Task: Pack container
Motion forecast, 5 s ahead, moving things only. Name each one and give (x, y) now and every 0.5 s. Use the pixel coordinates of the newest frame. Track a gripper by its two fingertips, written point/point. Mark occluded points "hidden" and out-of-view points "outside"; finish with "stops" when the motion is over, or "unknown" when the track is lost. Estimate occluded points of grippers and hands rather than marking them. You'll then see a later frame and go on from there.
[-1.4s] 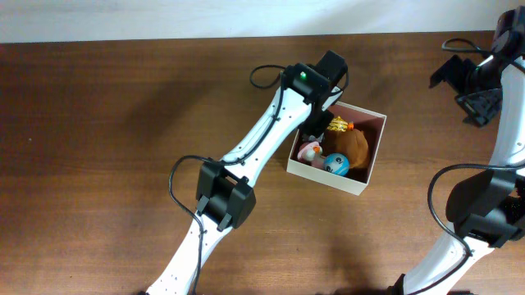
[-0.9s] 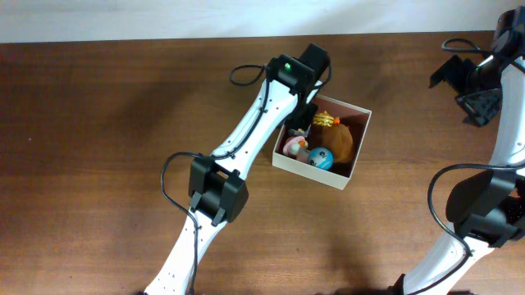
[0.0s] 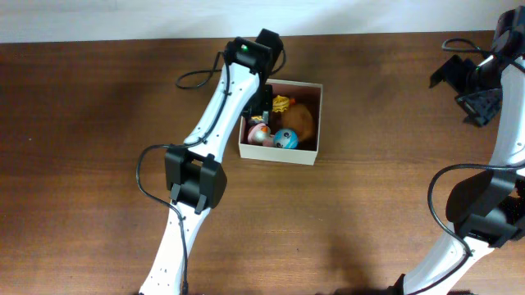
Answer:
white box of toys: (281, 122) (270, 119) (256, 117) stops
gray and yellow toy truck: (258, 110) (248, 107) (235, 105) stops
robot's left gripper: (248, 115)/(253, 115) (239, 114)/(244, 114) (224, 110)/(229, 109) (227, 92)/(242, 90) (241, 85)/(280, 77) (159, 44)/(214, 38) (111, 15)/(174, 1) (89, 105)/(142, 88) (112, 174)/(156, 163) (125, 192)/(165, 183) (131, 194)/(172, 187)

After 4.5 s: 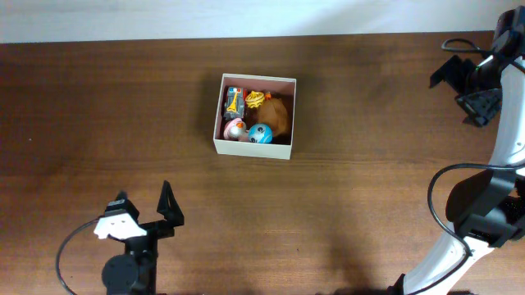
robot's right gripper: (432, 86)/(461, 116) (432, 86)/(461, 116) (432, 86)/(461, 116) (404, 78)/(438, 104) (351, 78)/(396, 91) (388, 132)/(430, 139) (373, 168)/(416, 168) (364, 180)/(405, 179) stops

